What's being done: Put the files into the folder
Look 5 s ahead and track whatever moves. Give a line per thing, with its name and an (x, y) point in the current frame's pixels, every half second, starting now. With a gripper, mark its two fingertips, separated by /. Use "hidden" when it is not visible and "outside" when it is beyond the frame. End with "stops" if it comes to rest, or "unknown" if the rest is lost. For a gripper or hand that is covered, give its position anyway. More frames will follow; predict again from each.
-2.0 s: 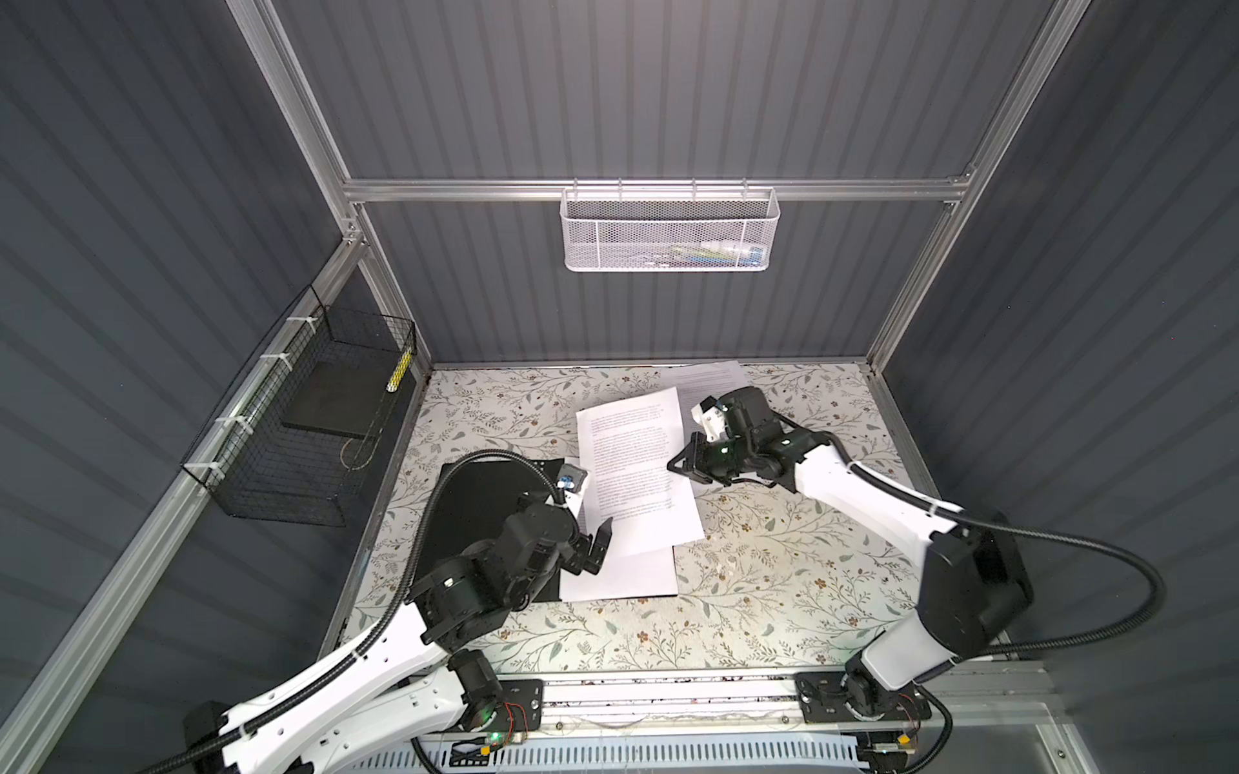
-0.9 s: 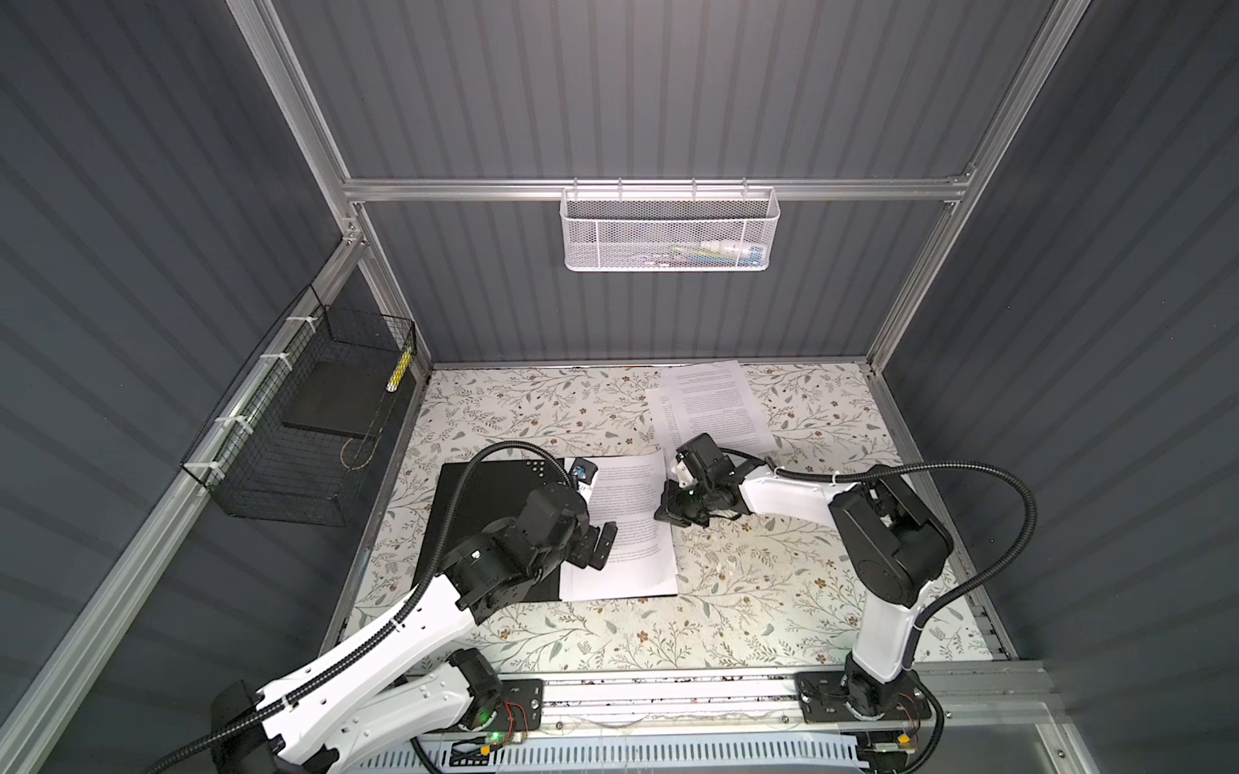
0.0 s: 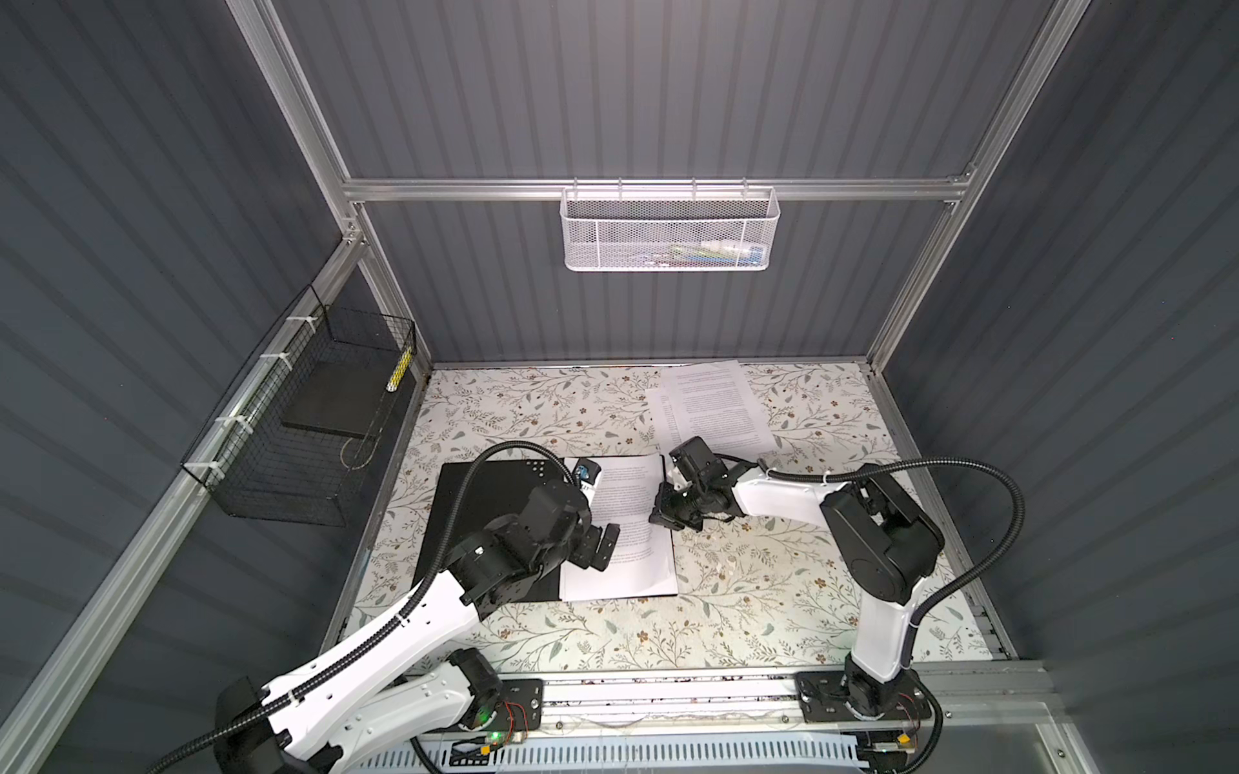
printed paper sheet: (712, 412) (712, 412) (712, 412) (712, 412) (712, 412) (712, 412) (734, 448) (760, 489) (767, 497) stops
printed paper sheet: (703, 435) (703, 435) (703, 435) (703, 435) (703, 435) (703, 435) (724, 474) (748, 519) (753, 528) stops
robot's left gripper: (567, 503)/(616, 527) (567, 504)/(616, 528) (568, 504)/(617, 528) (569, 505)/(617, 529) (569, 505)/(617, 528) (569, 505)/(617, 528) (577, 504)/(625, 527) (642, 515)/(685, 536) (735, 529)/(776, 546) (750, 539)/(789, 554) (747, 539)/(786, 555)
robot's right gripper: (649, 520)/(650, 521) (644, 521)/(646, 522) (641, 520)/(648, 523) (645, 510)/(673, 520) (687, 450)/(728, 465) (689, 451)/(726, 469) (726, 489)/(761, 516) (766, 535)/(800, 570) (789, 439)/(823, 470) (779, 421)/(813, 445) (770, 426)/(803, 449)

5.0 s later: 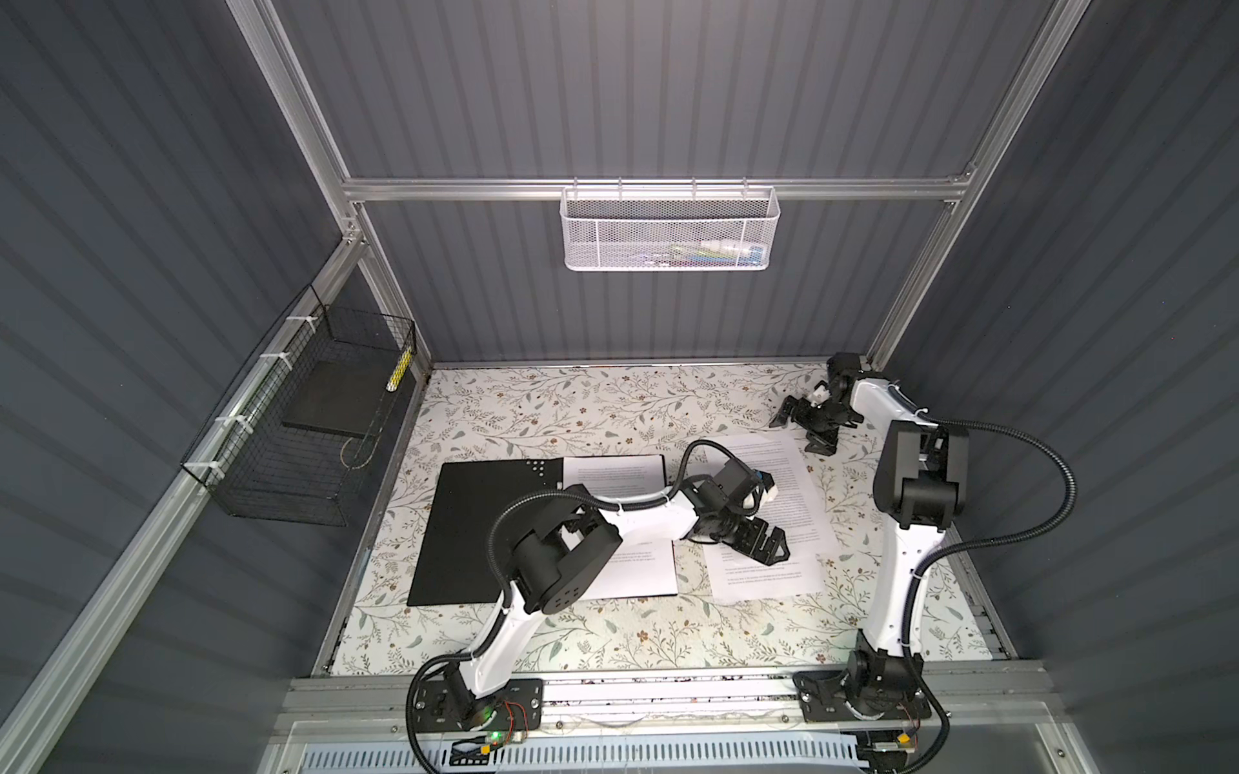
printed paper sheet: (769, 497) (757, 488) (754, 484) (745, 479) (730, 474) stops
printed paper sheet: (753, 528) (745, 519) (744, 517) (739, 510) (716, 504) (716, 510) (724, 524) stops
robot's left gripper: (747, 539)/(786, 555) (738, 526)/(776, 542) (738, 524)/(775, 541) (732, 521)/(769, 540) (700, 511)/(736, 538) (715, 525)/(745, 563) (723, 540)/(749, 583) stops
robot's right gripper: (770, 426)/(803, 449) (760, 432)/(793, 454) (755, 438)/(785, 463) (786, 462)/(817, 495) (785, 433)/(815, 464) (770, 424)/(801, 450) (752, 425)/(785, 447) (768, 468)/(802, 497) (766, 478)/(799, 510) (770, 479)/(802, 510) (756, 481)/(790, 511)

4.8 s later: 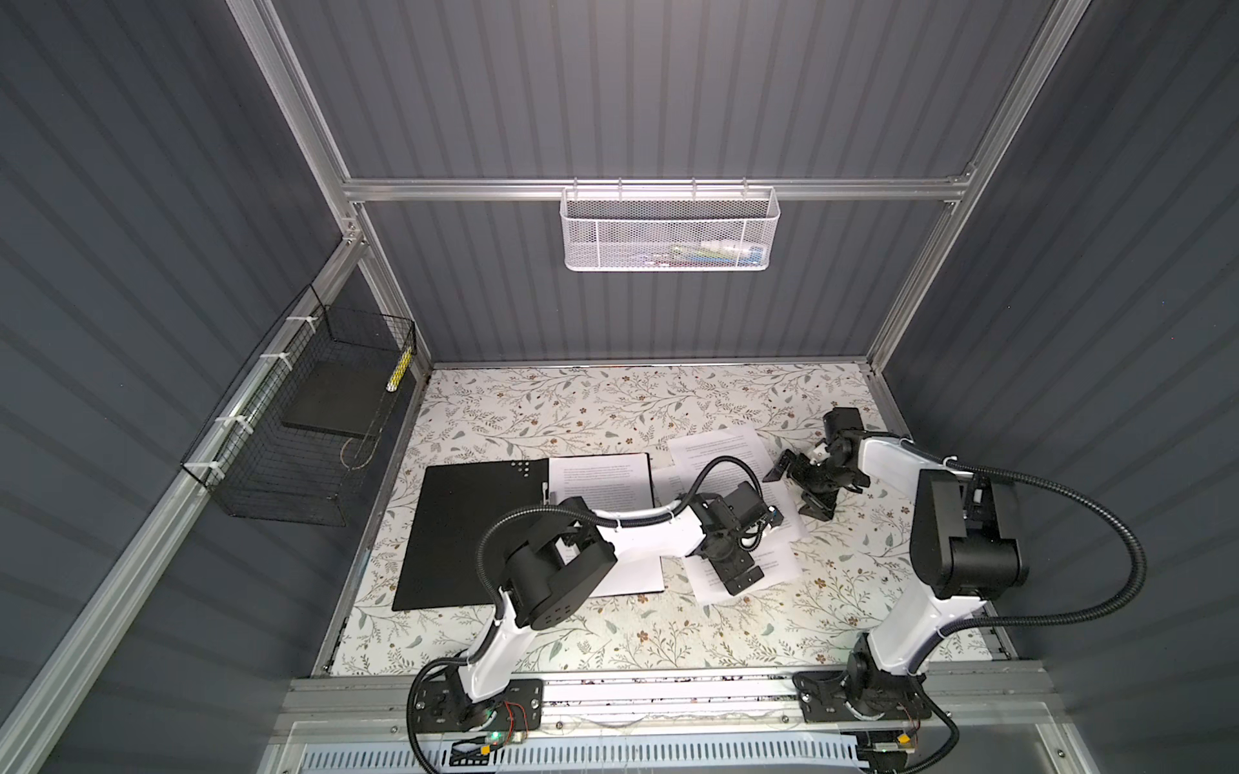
printed paper sheet: (736, 486) (730, 480) (726, 477) (725, 479) (723, 477) (725, 472) (736, 458) (671, 441) (621, 480) (612, 515) (606, 521)
robot's left gripper: (725, 542)/(751, 584) (726, 542)/(752, 585) (731, 541)/(755, 585) (731, 541)/(755, 585) (731, 541)/(755, 585) (734, 538)/(758, 581) (682, 453)/(732, 489) (552, 484)/(607, 500) (553, 499)/(604, 514) (562, 504)/(611, 518) (566, 504)/(614, 518)
robot's right gripper: (763, 482)/(797, 511) (746, 475)/(776, 503) (729, 446)/(756, 467) (734, 452)/(755, 463) (746, 463)/(753, 466) (754, 461)/(755, 462) (779, 434)/(780, 435) (643, 419)/(644, 419) (673, 492)/(674, 493) (648, 504)/(650, 505) (638, 513)/(639, 513)

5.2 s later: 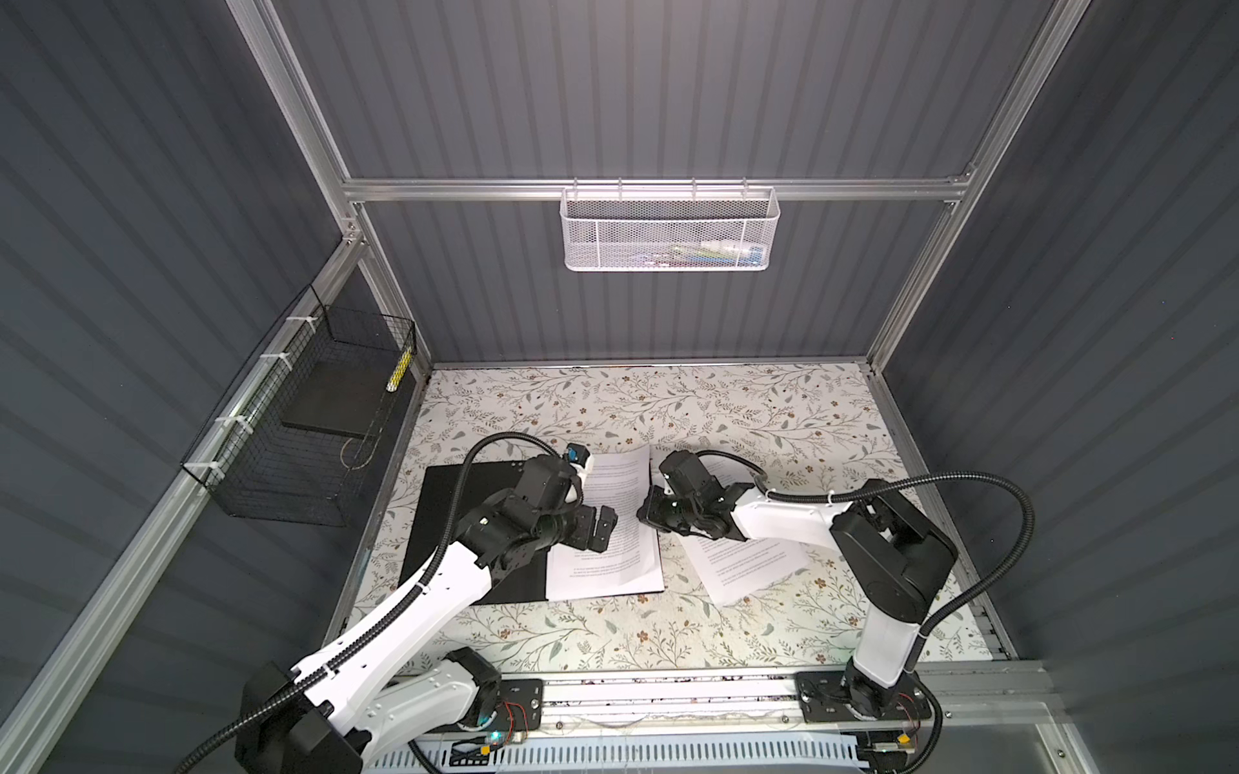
robot's left gripper: (567, 505)/(615, 519) (567, 505)/(615, 519) (568, 506)/(615, 520) (569, 505)/(617, 519) (569, 505)/(616, 519) (656, 532)/(698, 552) (731, 559)/(773, 585) (760, 559)/(801, 589) (737, 583)/(775, 619) (718, 570)/(753, 606) (705, 564)/(739, 601)
robot's right gripper: (636, 514)/(638, 514) (632, 515)/(633, 515) (630, 516)/(631, 517) (621, 513)/(638, 520) (631, 521)/(663, 532) (718, 449)/(758, 465) (724, 436)/(762, 452) (745, 435)/(782, 455) (746, 446)/(784, 464) (723, 446)/(759, 459) (715, 449)/(750, 461)

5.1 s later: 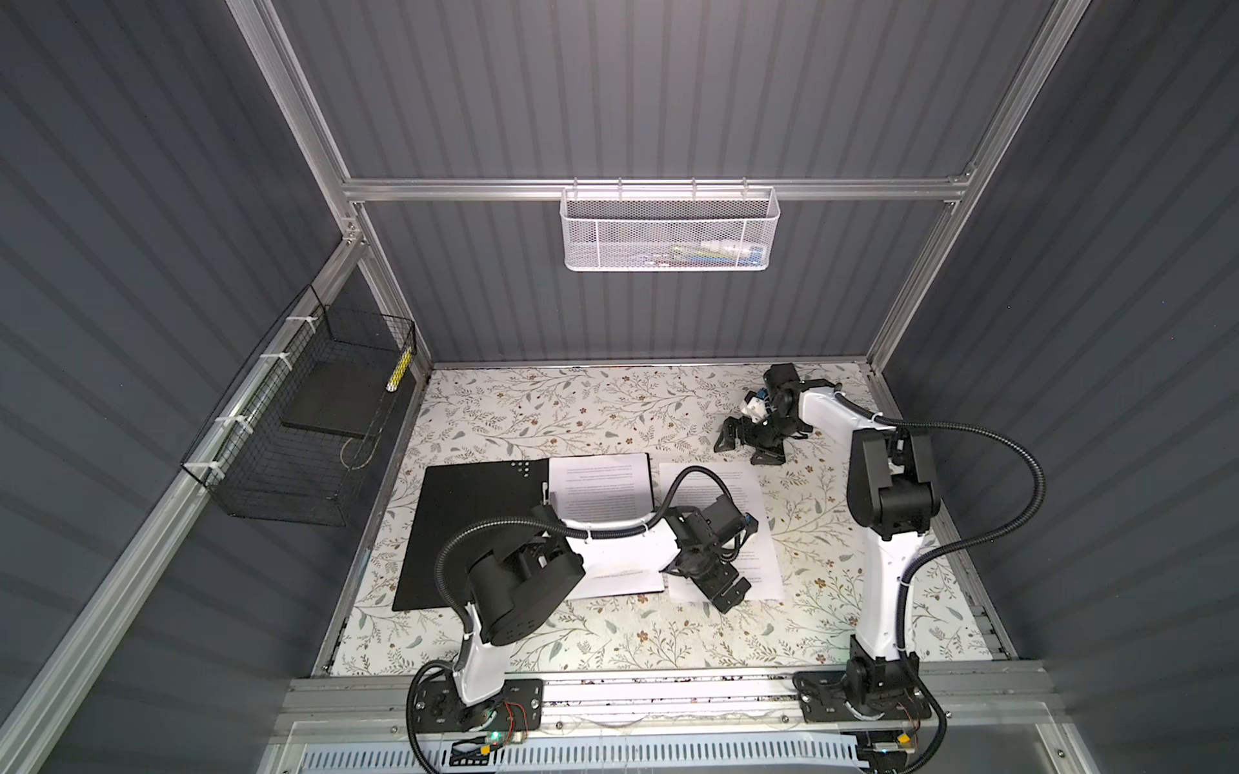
printed paper sheet: (718, 532) (716, 526) (716, 526) (716, 524) (714, 524) (736, 511) (678, 487) (617, 486) (606, 524) stops
robot's left gripper: (704, 564)/(738, 600) (699, 558)/(735, 592) (700, 556)/(735, 589) (700, 556)/(735, 589) (700, 555)/(735, 589) (696, 494)/(740, 525) (578, 494)/(631, 519) (561, 490)/(615, 515) (577, 501)/(627, 530) stops
robot's right gripper: (713, 451)/(748, 463) (710, 468)/(743, 483) (716, 468)/(741, 491) (730, 501)/(746, 514) (746, 515)/(748, 517) (761, 500)/(762, 501) (650, 463)/(652, 463) (653, 494)/(655, 494) (642, 514)/(643, 514) (633, 510)/(634, 511) (628, 513)/(630, 514)

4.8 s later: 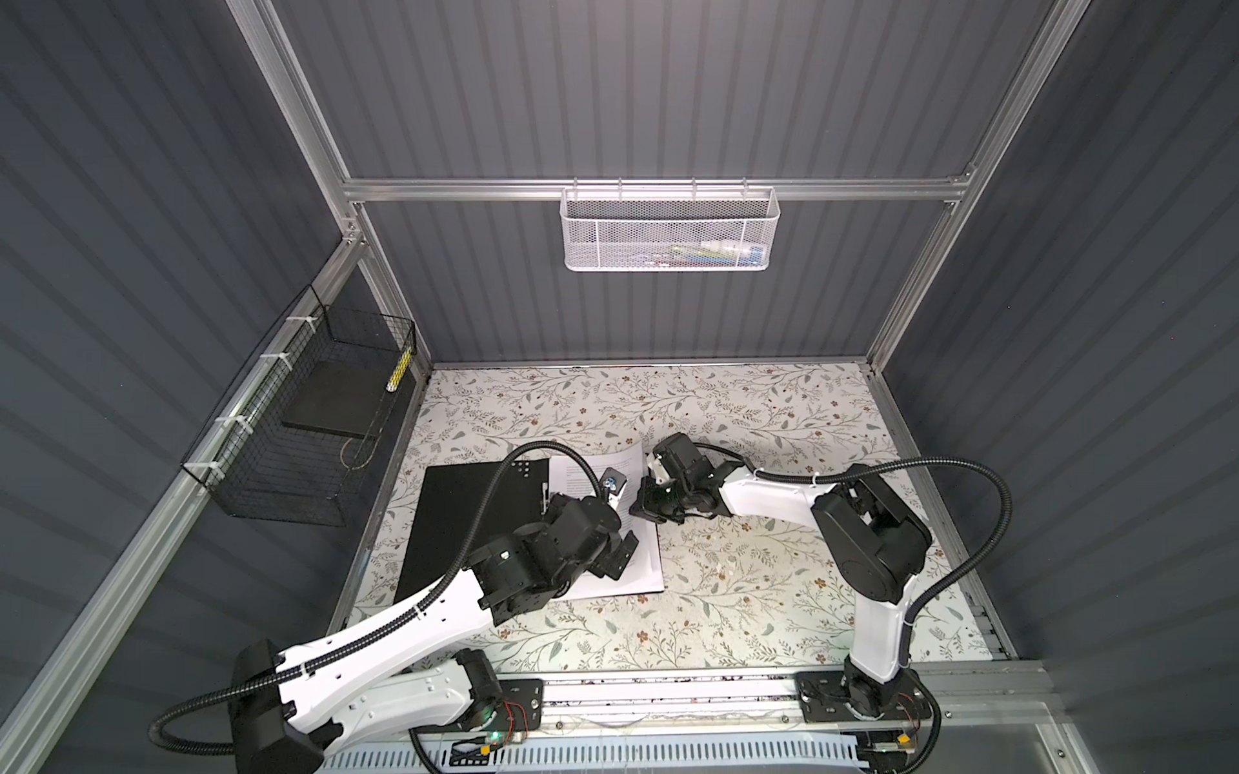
black folder: (532, 532) (532, 532) (532, 532) (532, 532) (532, 532) (532, 532) (532, 532) (532, 532) (535, 532) (555, 533) (598, 534)
printed paper sheet: (602, 524) (602, 525) (602, 526) (602, 526) (602, 526) (602, 526) (602, 526) (602, 526) (604, 526) (624, 526) (666, 522)
robot's left gripper: (580, 503)/(628, 533) (580, 504)/(629, 533) (581, 504)/(629, 534) (581, 505)/(630, 535) (582, 506)/(630, 536) (582, 506)/(630, 535) (565, 511)/(616, 520) (520, 524)/(563, 506) (537, 530)/(577, 512) (560, 529)/(599, 514) (626, 527)/(665, 520)
robot's right gripper: (629, 512)/(630, 512) (628, 514)/(629, 515) (627, 517)/(628, 517) (624, 515)/(626, 516) (623, 515)/(627, 517) (618, 513)/(635, 519) (637, 492)/(675, 503) (657, 516)/(697, 526) (658, 514)/(696, 525) (667, 515)/(703, 531) (714, 493)/(750, 516)

